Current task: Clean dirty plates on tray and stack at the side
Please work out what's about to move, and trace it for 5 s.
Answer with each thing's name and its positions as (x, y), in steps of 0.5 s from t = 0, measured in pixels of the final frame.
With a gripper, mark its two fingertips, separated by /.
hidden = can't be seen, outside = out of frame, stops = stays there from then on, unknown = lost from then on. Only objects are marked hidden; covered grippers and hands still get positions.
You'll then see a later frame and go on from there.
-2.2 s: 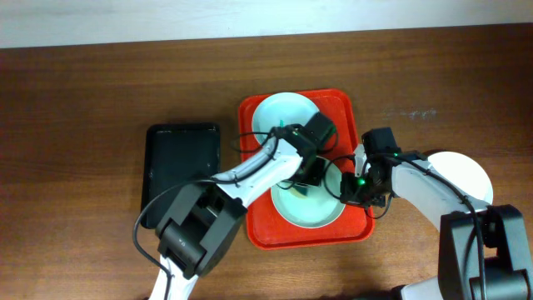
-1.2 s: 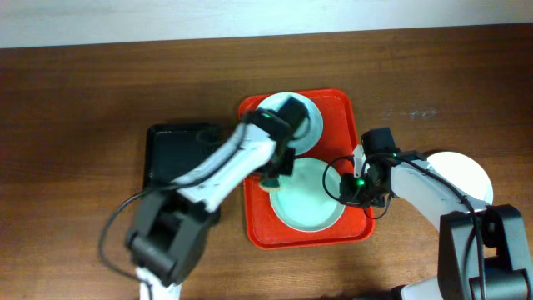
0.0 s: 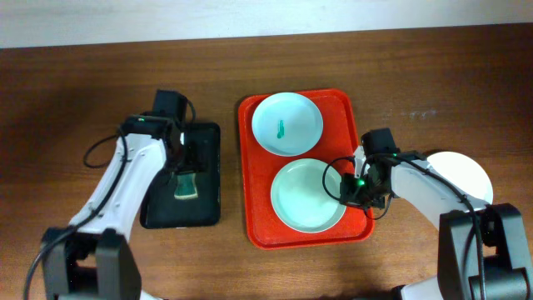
pale green plate: (308, 195) (305, 198) (272, 187) (234, 172) (195, 158) (185, 139) (183, 127) (185, 125) (185, 125) (185, 125) (202, 124)
robot's left gripper: (160, 171)/(200, 165) (123, 164)/(170, 151) stops
robot's right gripper: (342, 202)/(343, 202) (344, 207)/(344, 208) (284, 171)/(284, 171) (240, 169)/(240, 169) (225, 143)/(226, 143) (225, 128)/(225, 128) (224, 119)/(224, 119) (224, 118)/(224, 118) (224, 118)/(224, 118) (224, 118)/(224, 118) (228, 123)/(228, 123)

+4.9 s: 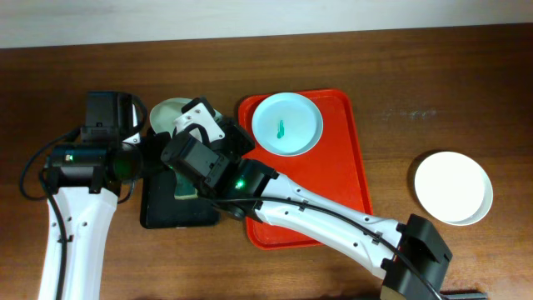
pale green plate: (185, 125) (249, 122) (314, 118) (430, 150) (456, 193) (454, 188) stops
robot's right gripper: (224, 118)/(225, 118) (250, 125)/(250, 125) (306, 132)/(307, 132) (463, 176)/(463, 177) (454, 206)/(462, 226) (317, 176)/(327, 175) (240, 179)/(251, 176) (216, 175)/(228, 173) (219, 174)/(224, 173) (221, 175)/(221, 175) (223, 176)/(223, 176)

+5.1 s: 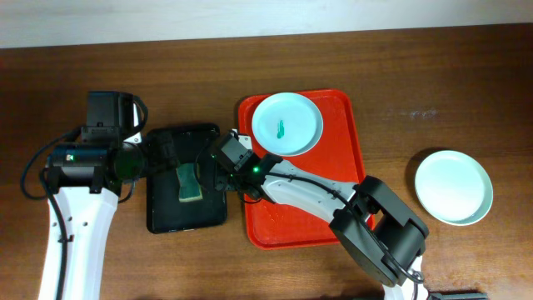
light blue plate: (287, 124) (287, 124) (287, 124) (287, 124) (287, 124) (287, 124) (287, 124) (287, 124) (288, 125) (291, 139) (302, 178)
green and yellow sponge: (189, 182) (191, 182) (193, 181) (197, 182) (200, 183) (200, 183) (200, 184) stops
black basin: (186, 178) (188, 178) (190, 176) (194, 177) stops
robot's left gripper: (122, 165)/(169, 151) (122, 165)/(169, 151) (122, 165)/(169, 151) (122, 165)/(169, 151) (122, 165)/(169, 151) (145, 155)/(188, 140) (190, 184)/(205, 181) (193, 188)/(205, 186) (199, 186)/(199, 186) stops
robot's right gripper: (224, 176)/(224, 176) (226, 178)/(226, 178) (229, 178)/(230, 178) (232, 178)/(232, 178) (248, 158)/(258, 157) (352, 173)/(375, 174) (340, 173)/(356, 173) (323, 140)/(338, 140) (317, 136)/(322, 136) (319, 146)/(319, 146) (332, 188)/(345, 192)

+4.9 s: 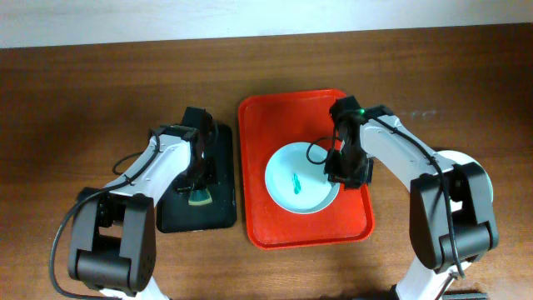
green and yellow sponge: (200, 189) (200, 186) (198, 190) (197, 192) (197, 193) (197, 196) (195, 182) (232, 168) (262, 166) (272, 173) (286, 178)
robot's left gripper: (199, 186)/(199, 186) (197, 180)/(205, 179) (191, 171)/(203, 170) (197, 174)/(197, 174) (187, 184)/(197, 183) (196, 192)/(196, 192) (192, 169)/(192, 169) (219, 158)/(219, 158) (295, 173)/(295, 173) (290, 180)/(290, 180) (285, 166)/(285, 166)
robot's right gripper: (333, 185)/(344, 188) (342, 160)/(362, 163) (353, 179)/(372, 181) (353, 178)/(372, 181) (354, 179)/(372, 182) (353, 180)/(373, 184) (344, 180)/(367, 185) (335, 168)/(352, 171) (333, 175)/(334, 175) stops

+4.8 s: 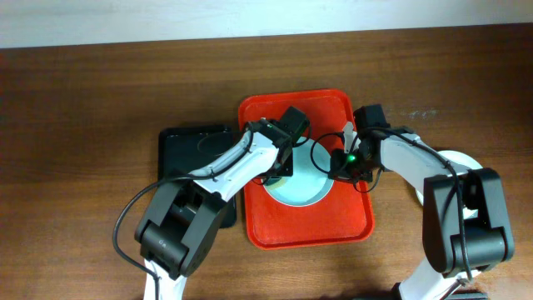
light blue plate: (298, 172) (297, 173) (297, 174) (297, 174) (297, 174) (296, 179) (263, 175) (204, 159) (184, 148) (194, 139) (202, 133)
green and yellow sponge: (277, 178) (298, 178) (277, 171) (233, 177) (203, 182) (203, 179) (203, 179) (203, 179) hidden hidden hidden
robot's left gripper: (270, 169)/(270, 169) (305, 172)/(305, 172) (273, 166)/(273, 166) (200, 144)/(200, 144) (189, 178)/(207, 176) (117, 174)/(146, 160) (67, 199)/(107, 166) stops
robot's right gripper: (330, 178)/(331, 178) (330, 178)/(331, 178) (330, 179)/(330, 179) (330, 180)/(330, 180) (330, 180)/(330, 180) (329, 179)/(329, 179) (319, 171)/(319, 171) (231, 141)/(231, 141) (225, 132)/(226, 132) (231, 131)/(232, 130) (234, 127)/(234, 126)

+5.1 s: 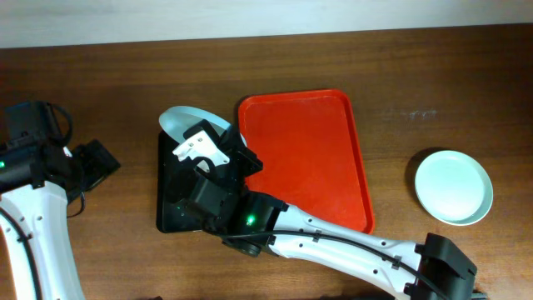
light blue plate: (202, 133) (202, 133) (202, 133) (207, 131) (236, 128) (365, 139) (462, 193) (465, 197) stops
robot's right gripper: (234, 127)/(234, 126) (234, 127)/(234, 126) (234, 126)/(234, 126) (236, 124)/(236, 124) (255, 141)/(255, 141) (415, 146)/(415, 147) (484, 225)/(489, 241) (412, 176)/(429, 192) (355, 220)/(394, 209) (367, 213)/(411, 194) (360, 195)/(404, 178)

